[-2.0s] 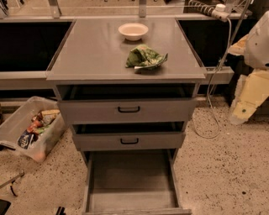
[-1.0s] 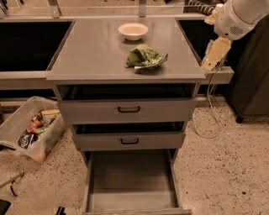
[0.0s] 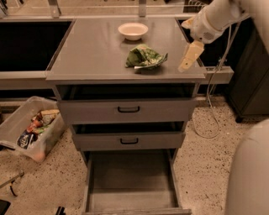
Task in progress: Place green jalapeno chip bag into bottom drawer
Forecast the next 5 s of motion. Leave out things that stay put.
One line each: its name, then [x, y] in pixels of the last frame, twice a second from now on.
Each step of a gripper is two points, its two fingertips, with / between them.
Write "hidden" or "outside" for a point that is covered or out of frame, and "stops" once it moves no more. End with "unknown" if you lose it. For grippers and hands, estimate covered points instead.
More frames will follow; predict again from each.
green jalapeno chip bag: [145, 58] [145, 58] [145, 58] [145, 58] [146, 58] [146, 57] [155, 51] [179, 28] [182, 23] [175, 27] [168, 48]
robot gripper: [181, 70]/[182, 25] [165, 68]/[165, 26] [155, 69]/[154, 28] [149, 70]/[148, 33] [146, 68]/[145, 41] [144, 65]/[142, 47] [154, 58]/[152, 42] [177, 38]/[176, 18] [179, 35]/[181, 12] [171, 41]/[177, 15] [165, 61]/[173, 36]

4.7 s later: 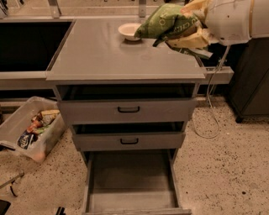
green jalapeno chip bag: [172, 29] [166, 57] [160, 86] [153, 113] [142, 139] [140, 144] [133, 159] [126, 174] [122, 177] [125, 176] [129, 176]
robot gripper: [169, 43]/[176, 16] [164, 70]/[171, 46] [158, 97]/[166, 76] [151, 124]/[159, 104] [141, 148]/[148, 131] [138, 153]/[145, 136] [132, 167]/[138, 151] [125, 182]/[130, 166] [121, 183]/[126, 170] [125, 182]/[129, 169] [128, 180]/[133, 169]

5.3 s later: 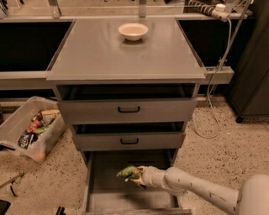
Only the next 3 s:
green jalapeno chip bag: [131, 175] [129, 177] [128, 179] stops
robot gripper: [130, 179]/[135, 168] [128, 181]/[133, 170] [127, 183]/[132, 173] [126, 184]/[131, 174] [125, 185]/[130, 176] [125, 185]/[131, 176] [124, 186]/[133, 173]

